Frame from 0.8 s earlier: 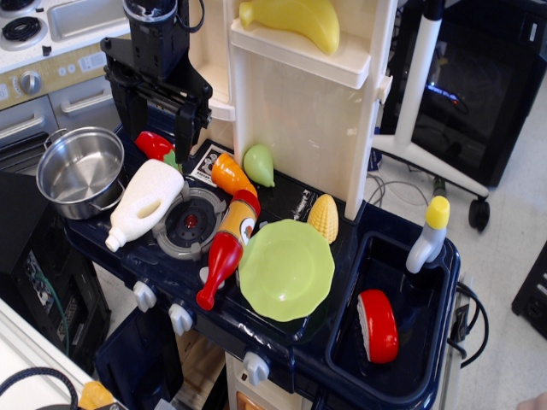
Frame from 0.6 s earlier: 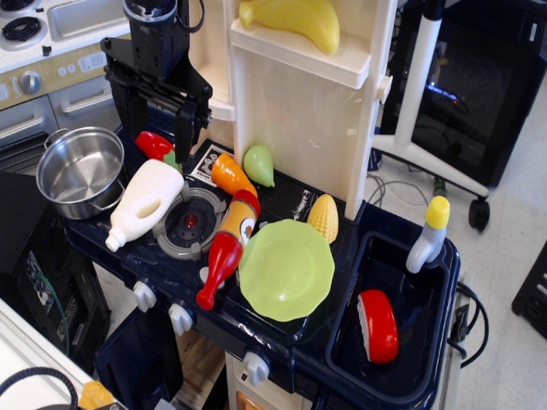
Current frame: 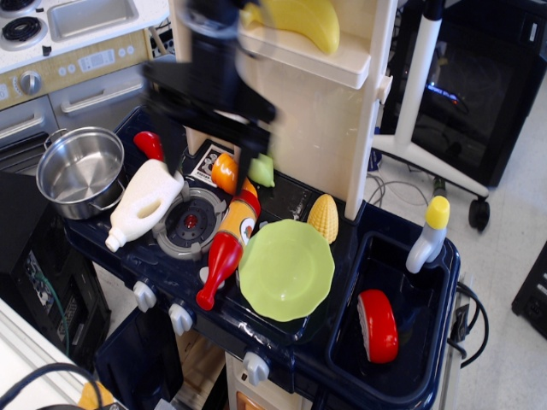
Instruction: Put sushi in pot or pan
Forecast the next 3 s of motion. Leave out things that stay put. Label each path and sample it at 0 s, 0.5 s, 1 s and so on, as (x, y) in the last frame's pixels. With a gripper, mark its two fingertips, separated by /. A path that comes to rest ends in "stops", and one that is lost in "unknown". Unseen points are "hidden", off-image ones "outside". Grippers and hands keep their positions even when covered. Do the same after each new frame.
red and white sushi: (377, 326) (377, 326) (379, 327) (380, 327) (367, 306) (331, 255) (295, 203)
black robot gripper: (172, 173)/(238, 192) (289, 221)/(360, 248) (317, 261)/(379, 282) (345, 302)/(397, 316) (346, 308)/(394, 317) (306, 263)/(357, 267) (266, 218)/(320, 218)

